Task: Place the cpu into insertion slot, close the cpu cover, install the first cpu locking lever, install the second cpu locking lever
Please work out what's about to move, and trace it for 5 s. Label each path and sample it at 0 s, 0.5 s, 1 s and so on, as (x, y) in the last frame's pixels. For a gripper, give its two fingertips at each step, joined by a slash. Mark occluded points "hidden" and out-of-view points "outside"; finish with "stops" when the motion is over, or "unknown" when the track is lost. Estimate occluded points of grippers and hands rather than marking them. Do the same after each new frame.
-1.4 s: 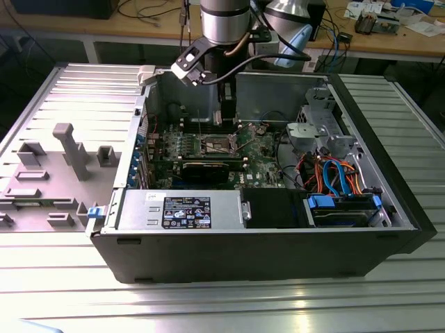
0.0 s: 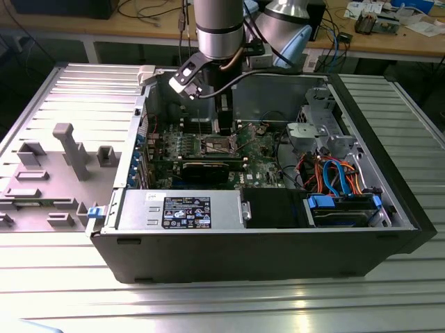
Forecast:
square silver CPU chip: (222, 127) (222, 130) (221, 133) (220, 135) (220, 136) (220, 138) (219, 139) (219, 140) stops
gripper: (225, 135)/(224, 121) (225, 138)/(223, 125) (224, 140)/(223, 127) (222, 142)/(221, 129) (222, 145)/(221, 131) (222, 145)/(221, 131) (222, 145)/(221, 131) (222, 145)/(221, 132) (221, 147)/(220, 134) stops

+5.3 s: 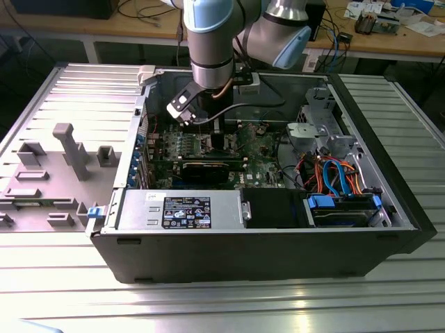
gripper: (219, 151)/(218, 138) (218, 152)/(217, 139) (218, 152)/(217, 139) (218, 152)/(217, 139) (218, 153)/(217, 138) (219, 149)/(218, 133) (219, 139)/(219, 138) stops

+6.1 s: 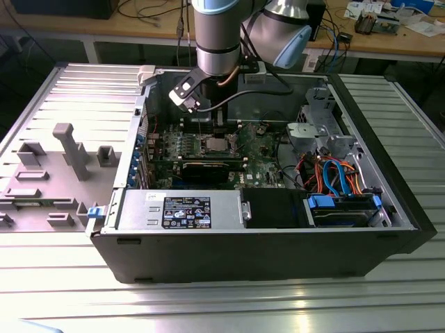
gripper: (219, 137)/(219, 137) (219, 136)/(219, 136) (220, 134)/(220, 133) (220, 131)/(220, 131) (219, 131)/(219, 131) (219, 131)/(219, 131) (218, 131)/(218, 131) (218, 130)/(218, 129) stops

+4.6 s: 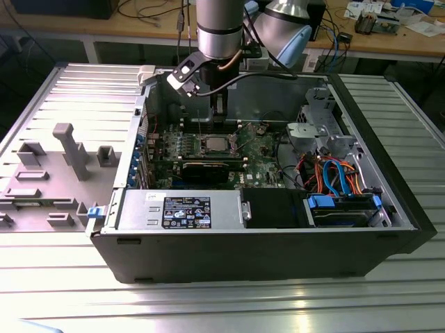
gripper: (218, 127)/(218, 127) (219, 127)/(218, 127) (221, 127)/(221, 127) (222, 127)/(222, 127) (222, 125)/(222, 125) (223, 121)/(223, 121) (226, 121)/(226, 121) stops

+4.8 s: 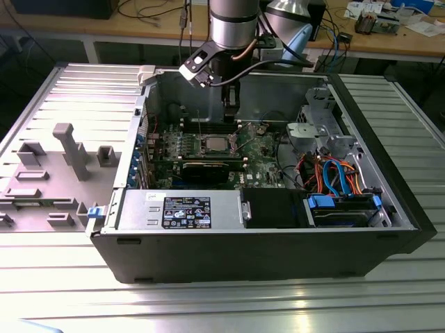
gripper: (228, 121)/(228, 121) (229, 121)/(229, 121) (231, 121)/(231, 121) (231, 121)/(231, 121) (234, 122)/(234, 121) (234, 122)/(234, 121) (234, 122)/(234, 121) (239, 122)/(239, 122) (247, 124)/(247, 123) (259, 125)/(259, 125) (262, 128)/(262, 128)

